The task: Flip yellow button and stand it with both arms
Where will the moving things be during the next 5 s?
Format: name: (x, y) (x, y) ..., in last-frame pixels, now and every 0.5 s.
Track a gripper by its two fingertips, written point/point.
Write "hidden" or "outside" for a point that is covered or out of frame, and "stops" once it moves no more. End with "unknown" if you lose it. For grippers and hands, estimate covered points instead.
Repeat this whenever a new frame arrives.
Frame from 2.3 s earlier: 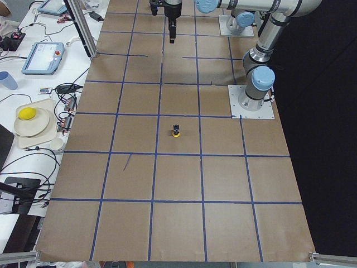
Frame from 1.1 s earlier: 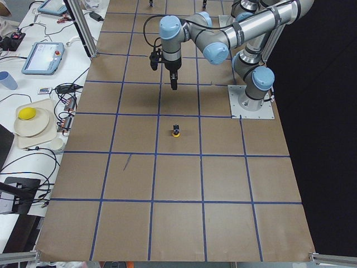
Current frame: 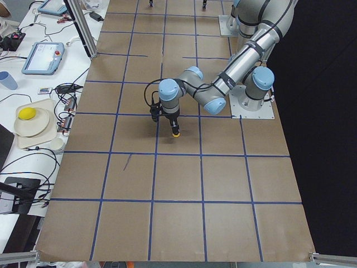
robot's left gripper: (176, 131)/(173, 117) (176, 135)/(174, 121) (178, 136)/(176, 124) (176, 132)/(175, 126) (173, 114)/(173, 108) (183, 73)/(183, 66) (191, 34)/(192, 27) (193, 4)/outside outside stops

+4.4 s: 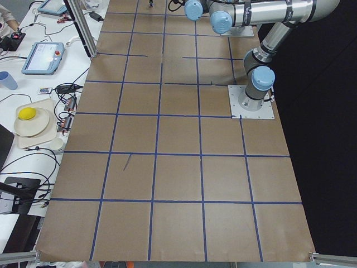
robot's left gripper: outside outside outside outside outside outside outside outside (183, 25)/(186, 8) (169, 50)/(174, 35) (163, 50)/(164, 37)

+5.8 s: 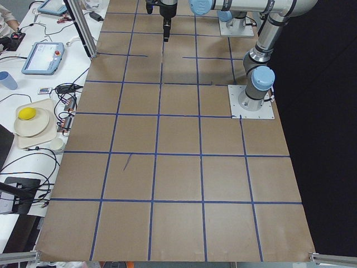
robot's left gripper: (166, 42)/(166, 30) (171, 44)/(171, 32) (179, 46)/(178, 35) (181, 47)/(180, 36) (181, 45)/(180, 34) (177, 44)/(176, 34) (174, 45)/(173, 34) (174, 45)/(173, 34) (174, 43)/(174, 32) stops
robot's right gripper: outside outside (175, 2)/outside (178, 1)/outside outside outside outside outside outside outside outside

